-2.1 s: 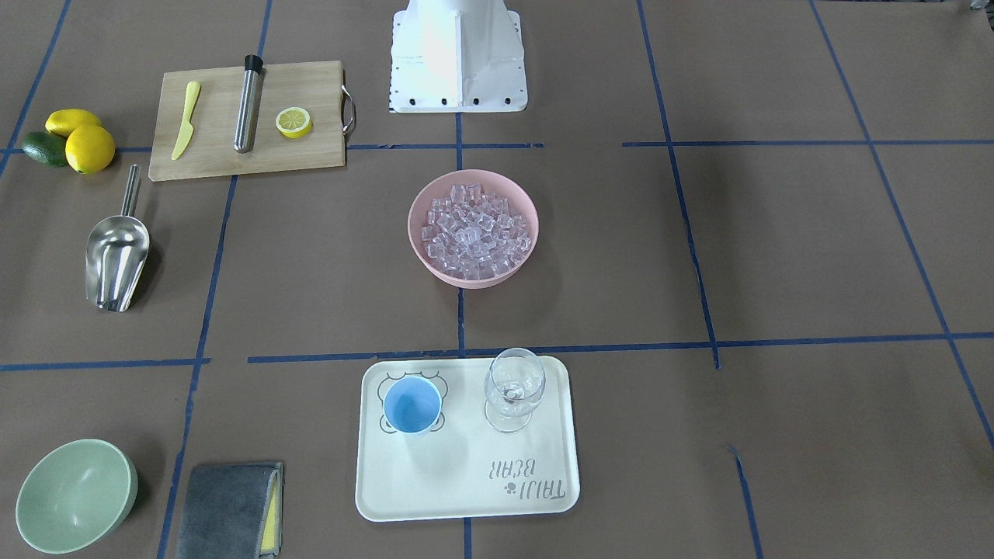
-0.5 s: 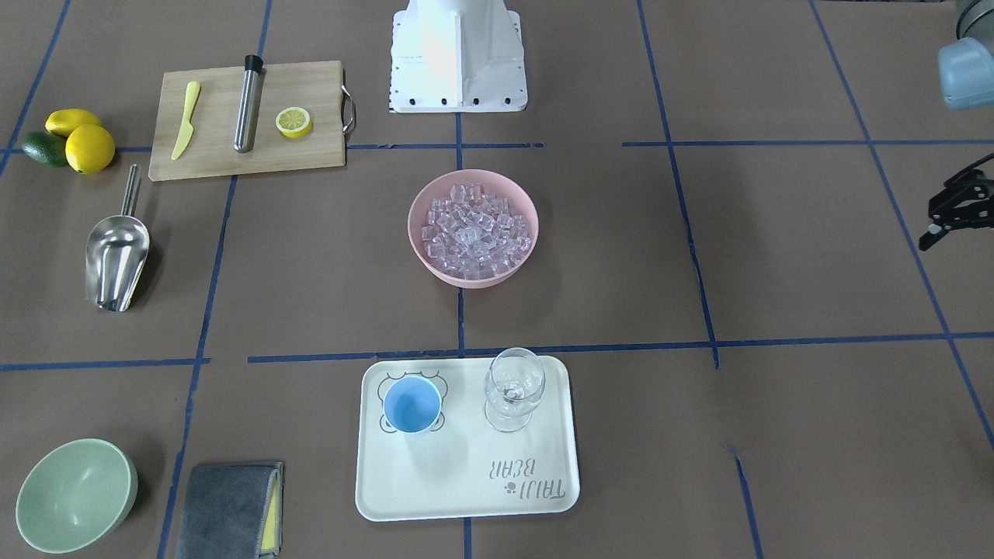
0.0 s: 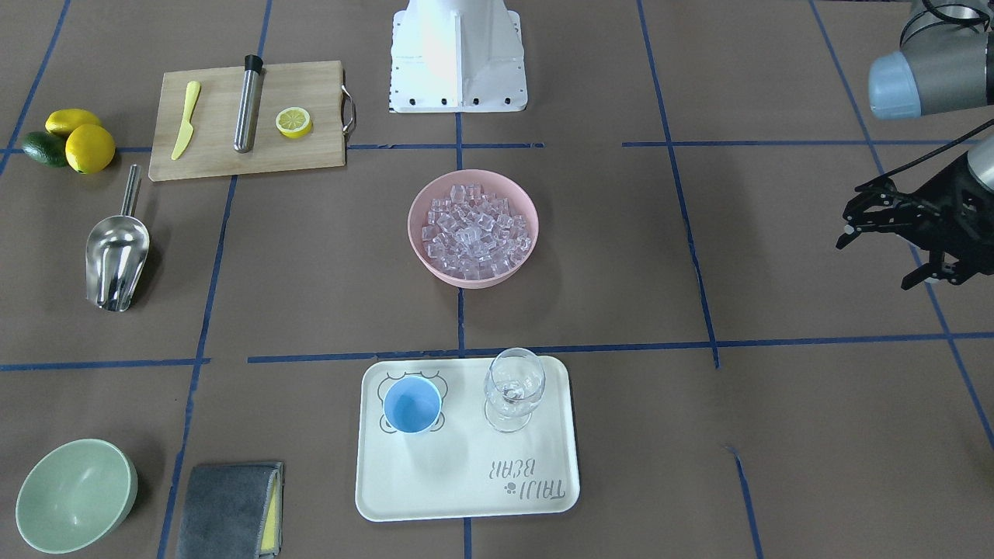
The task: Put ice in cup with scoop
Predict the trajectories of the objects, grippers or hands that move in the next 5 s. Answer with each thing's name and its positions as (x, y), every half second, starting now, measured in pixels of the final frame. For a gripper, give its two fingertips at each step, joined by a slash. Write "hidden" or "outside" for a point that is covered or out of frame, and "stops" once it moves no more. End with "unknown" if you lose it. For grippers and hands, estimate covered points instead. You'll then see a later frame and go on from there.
metal scoop: (118, 250) (118, 250) (118, 250) (118, 250) (118, 250) (118, 250) (118, 250) (119, 249) (127, 246) (134, 242) (173, 238)
robot's left gripper: (904, 283)/(843, 246) (872, 279)/(816, 240) (859, 276)/(804, 236) (856, 277)/(801, 237) (843, 276)/(789, 237) (837, 277)/(783, 238) stops
robot's right gripper: outside (38, 208)/outside (100, 186)/(42, 192) (148, 194)/(94, 197) (154, 200)/(103, 202) (164, 197)/(125, 198) (161, 198)/(132, 199) (154, 199)/(135, 200) (153, 197)/(141, 198) (167, 193)/(154, 195) (196, 189)/(182, 191)

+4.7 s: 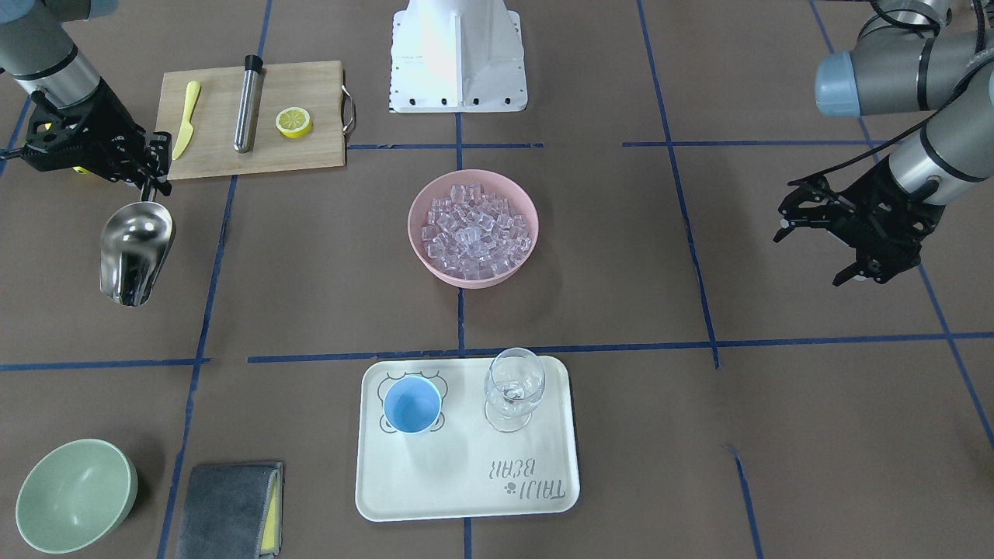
metal scoop: (137, 241) (189, 237) (239, 234) (249, 228) (258, 223) (267, 218) (277, 216) (296, 211) (313, 206) (325, 198) (337, 191)
robot's left gripper: (833, 280)/(779, 240) (829, 281)/(775, 240) (780, 293)/(733, 248) (685, 279)/(655, 230) (629, 264)/(612, 216) (585, 250)/(573, 202) (569, 251)/(556, 204) (560, 251)/(547, 204) (553, 244)/(543, 197) (542, 245)/(535, 198) (542, 253)/(534, 205)
robot's right gripper: (173, 192)/(160, 194) (199, 191)/(184, 194) (215, 185)/(200, 190) (194, 185)/(182, 194) (194, 182)/(183, 192) (201, 179)/(191, 189) (204, 180)/(194, 190) (218, 178)/(209, 189) (235, 171)/(228, 182) (246, 167)/(239, 178) (264, 156)/(258, 167)

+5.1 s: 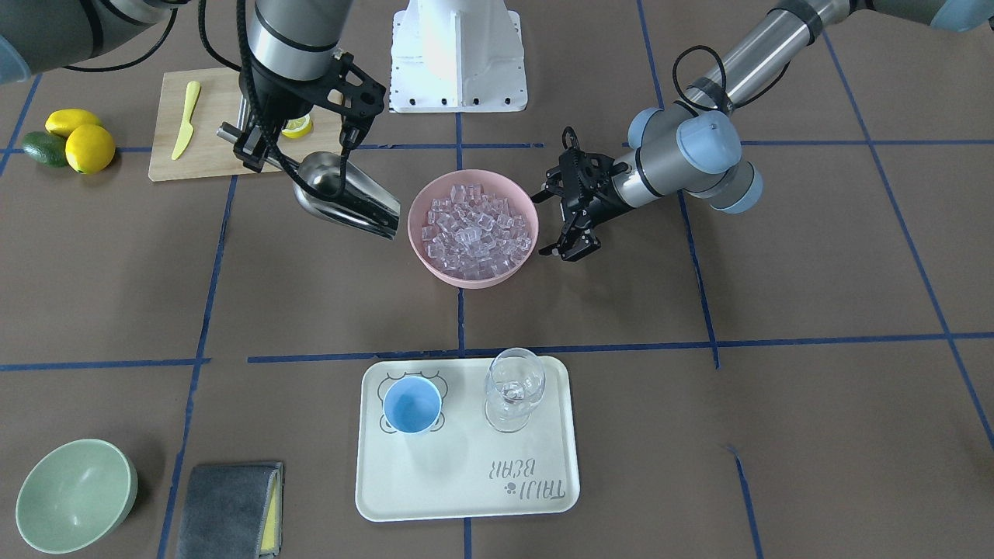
metal scoop: (339, 189) (370, 189) (399, 188) (392, 189) (392, 191) (402, 193) (409, 197) (411, 205) (413, 212) (416, 219) (420, 224)
robot's right gripper: (268, 155)/(262, 167) (293, 152)/(288, 164) (330, 154)/(327, 165) (323, 154)/(320, 165) (333, 155)/(330, 167) (343, 158)/(340, 169) (356, 167)/(354, 178) (365, 185)/(363, 196) (357, 200)/(356, 211) (358, 208)/(357, 218) (368, 221)/(367, 231)

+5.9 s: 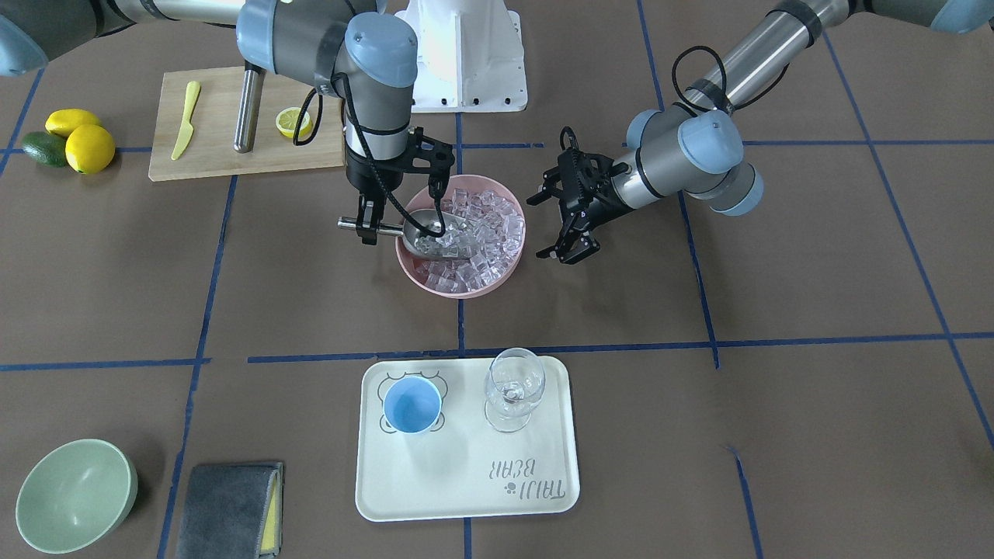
metal scoop: (427, 233) (429, 224) (431, 215) (417, 208) (387, 230) (358, 254) (351, 285) (344, 315) (338, 345) (352, 344) (363, 344)
portion of clear ice cubes: (453, 238) (453, 228) (452, 219) (438, 211) (408, 238) (378, 265) (368, 297) (358, 329) (349, 360) (363, 358) (373, 359)
robot's left gripper: (539, 255)/(531, 207) (539, 255)/(531, 206) (541, 255)/(532, 207) (553, 259)/(543, 211) (603, 278)/(586, 229) (696, 308)/(664, 260) (824, 317)/(771, 273) (903, 311)/(836, 272) (966, 308)/(891, 275) stops
robot's right gripper: (372, 232)/(370, 242) (370, 226)/(368, 236) (370, 215)/(368, 226) (354, 210)/(351, 222) (332, 211)/(327, 223) (303, 229)/(294, 241) (294, 260)/(281, 269) (299, 282)/(284, 290) (313, 275)/(299, 283) (325, 263)/(311, 270) (338, 268)/(323, 274)

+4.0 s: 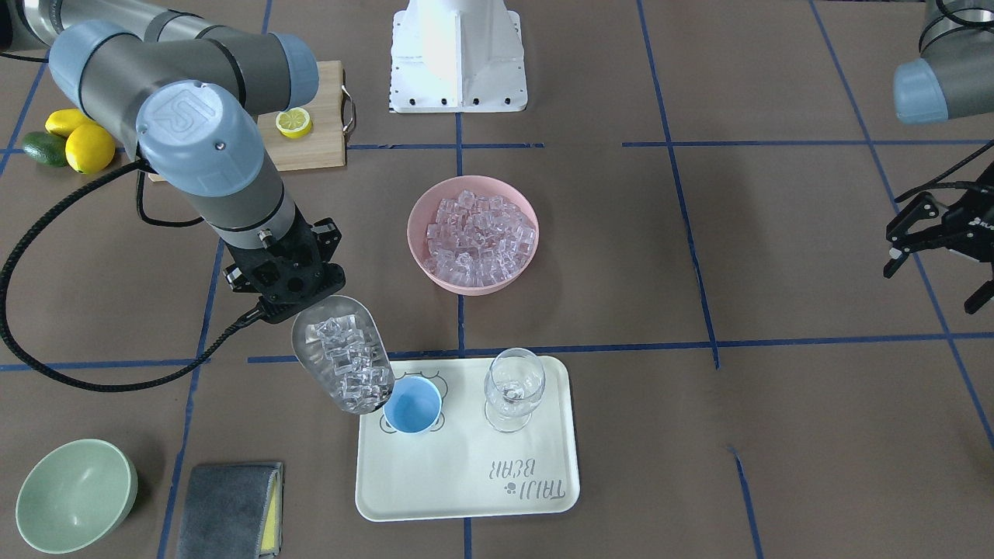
metal scoop: (337, 345) (351, 344) (363, 344) (369, 347) (375, 351) (378, 345) (381, 338) (382, 333) (382, 330) (378, 328) (373, 326)
portion of clear ice cubes: (348, 360) (362, 358) (373, 359) (378, 364) (383, 369) (384, 362) (385, 354) (387, 356) (391, 363) (397, 378) (403, 394)
robot's right gripper: (312, 276)/(299, 284) (324, 263)/(310, 270) (337, 268)/(323, 274) (344, 267)/(330, 272) (354, 268)/(340, 274) (359, 265)/(345, 270) (359, 250)/(345, 255) (358, 239)/(343, 243) (363, 238)/(348, 242) stops

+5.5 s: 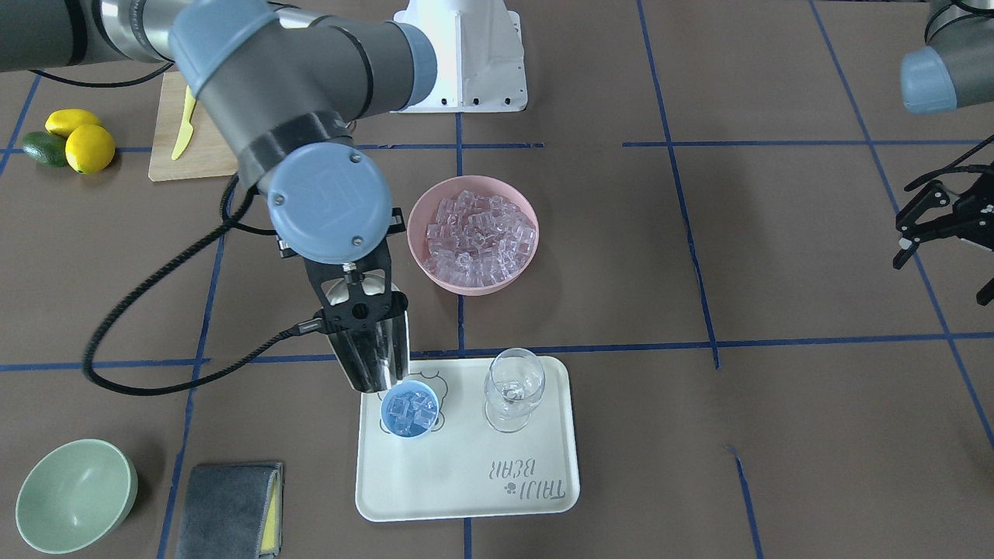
metal scoop: (368, 325) (242, 285) (145, 268) (96, 266) (75, 263) (86, 261) (101, 262) (108, 262) stops
robot's left gripper: (978, 299)/(900, 267) outside/(922, 262) outside/(973, 252) outside/(982, 242) outside/(981, 241) outside/(981, 242) outside/(981, 242) outside/(981, 243) outside/(981, 244) outside/(990, 241) outside
robot's right gripper: (343, 232)/(327, 236) (245, 195)/(228, 199) (155, 182)/(137, 184) (108, 195)/(91, 196) (97, 197)/(81, 198) (114, 201)/(100, 202) (127, 203)/(114, 204) (143, 204)/(104, 205) (138, 214)/(77, 217) (83, 247)/(15, 256) outside

